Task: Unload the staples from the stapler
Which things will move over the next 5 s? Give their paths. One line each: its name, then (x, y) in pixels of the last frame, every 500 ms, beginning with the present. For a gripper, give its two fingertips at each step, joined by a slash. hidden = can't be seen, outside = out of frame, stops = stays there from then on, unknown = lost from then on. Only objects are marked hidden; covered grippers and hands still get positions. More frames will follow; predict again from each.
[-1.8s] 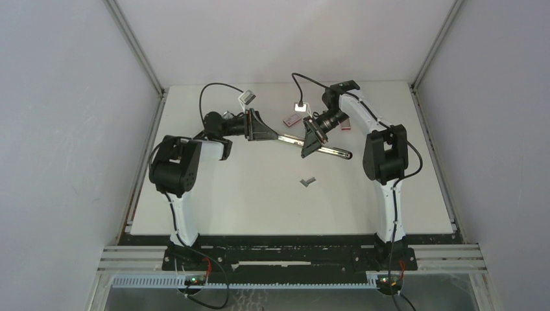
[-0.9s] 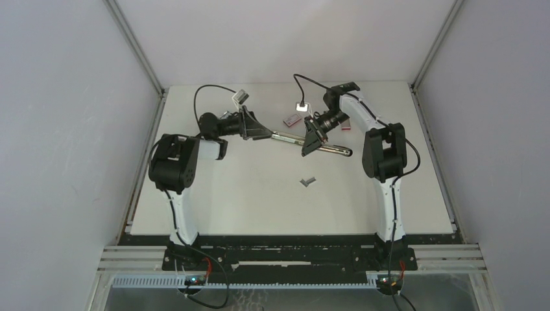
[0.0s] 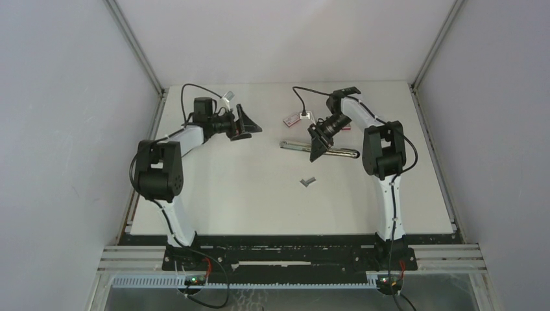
silver opened stapler: (320, 149) (318, 156) (317, 161) (319, 159) (319, 159) (320, 158) (320, 158) (322, 157) (323, 156) (320, 155) (321, 149)
robot's left gripper: (252, 135)/(262, 130) (245, 143)/(257, 143) (237, 151)/(249, 156) (228, 171)/(236, 181) (227, 172)/(234, 183) (227, 172)/(234, 183) (227, 171)/(234, 183) (227, 171)/(234, 183) (228, 171)/(234, 184) (230, 152)/(240, 171) (256, 143)/(262, 167)
robot's right gripper: (311, 161)/(311, 159) (310, 169)/(311, 166) (311, 173)/(312, 169) (313, 171)/(314, 166) (316, 169)/(316, 163) (318, 162)/(318, 156) (318, 159)/(318, 153) (321, 156)/(321, 150) (319, 160)/(320, 155) (315, 163)/(317, 158) (315, 157)/(316, 154)

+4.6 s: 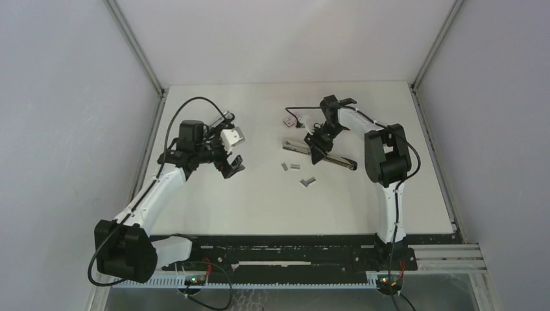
silver opened stapler: (320, 155) (321, 147) (308, 159) (299, 166) (299, 166) (297, 167) (297, 167) (296, 168) (296, 167) (294, 162) (292, 162)
robot's left gripper: (234, 146)/(245, 167) (259, 142)/(264, 166) (269, 143)/(272, 165) (272, 149)/(273, 170) (277, 157)/(277, 175) (280, 157)/(280, 173) (283, 162)/(283, 174) (283, 165)/(283, 170) (284, 165)/(284, 169) (283, 161)/(284, 165) (279, 163)/(279, 167)
robot's right gripper: (314, 162)/(316, 158) (314, 156)/(315, 154) (302, 166)/(302, 163) (292, 177)/(292, 174) (291, 175)/(291, 173) (290, 177)/(290, 175) (288, 178)/(288, 176) (287, 179)/(287, 177) (289, 178)/(289, 176) (291, 172)/(291, 170) (293, 166)/(293, 163)

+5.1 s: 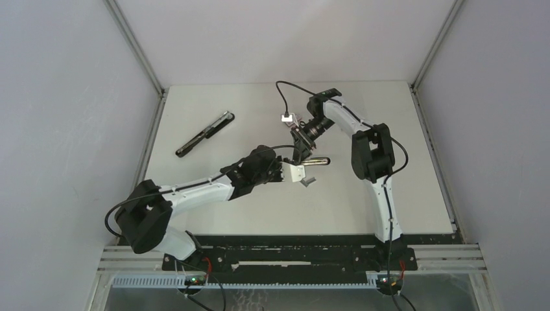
silver opened stapler: (292, 162) (285, 156) (273, 155) (270, 158) (264, 157) (247, 156) (226, 151) (217, 152) stops
robot's left gripper: (278, 163)/(279, 167) (271, 158)/(272, 161) (263, 157)/(264, 160) (261, 161)/(262, 164) (255, 157)/(257, 161) (238, 158)/(241, 160) (218, 153)/(221, 156) (212, 158)/(215, 160) (211, 155)/(213, 157) (205, 152)/(213, 158) (199, 145)/(214, 155)
robot's right gripper: (293, 166)/(293, 162) (293, 159)/(294, 155) (295, 156)/(298, 152) (298, 150)/(304, 146) (306, 148)/(315, 144) (321, 131)/(332, 127) (323, 134)/(336, 130) (324, 135)/(336, 132) stops

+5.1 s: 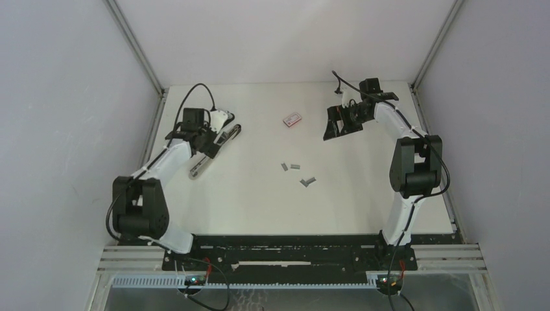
open staple box tray with red ends: (345, 122) (345, 122) (345, 122) (345, 122) (345, 122) (344, 122) (341, 124) (336, 126) (334, 128) (329, 130) (325, 135)
robot's left gripper: (197, 139)/(214, 150) (190, 135)/(212, 148) (192, 159)/(214, 173) (194, 160)/(216, 173) stops
robot's right gripper: (325, 138)/(341, 134) (332, 136)/(350, 132) (338, 115)/(358, 112) (336, 121)/(356, 117) (332, 127)/(351, 123) (329, 127)/(347, 121) (325, 131)/(342, 124) (324, 127)/(341, 119) (326, 134)/(339, 123) (324, 138)/(334, 127) (320, 146)/(324, 136)

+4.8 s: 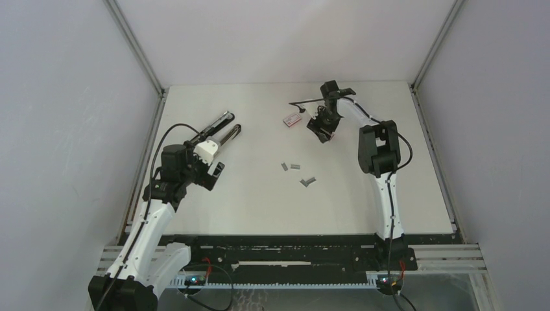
open staple box tray with red ends: (327, 131) (322, 141) (317, 151) stops
robot's right gripper: (322, 142)/(327, 132) (318, 156)/(320, 145) (321, 160)/(319, 147) (322, 156)/(321, 140) (317, 143)/(322, 120) (306, 150)/(316, 129) (296, 159)/(302, 143) (296, 162)/(300, 153) (294, 164)/(297, 159) stops

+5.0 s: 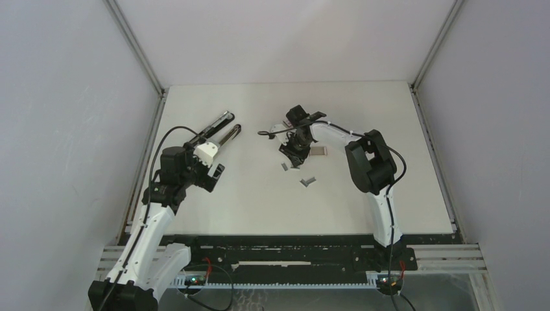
grey staple strip: (295, 167) (295, 167) (296, 165) (301, 156) (310, 148) (314, 144) (315, 147) (315, 150) stops
robot's right gripper: (294, 166)/(296, 162) (294, 164)/(294, 164) (294, 164)/(294, 164) (301, 154)/(301, 154) (318, 140)/(318, 140) (316, 141)/(316, 141) (316, 144)/(316, 144) (317, 148)/(317, 148) (317, 150)/(317, 150) (313, 150)/(313, 150) (311, 150)/(313, 150)

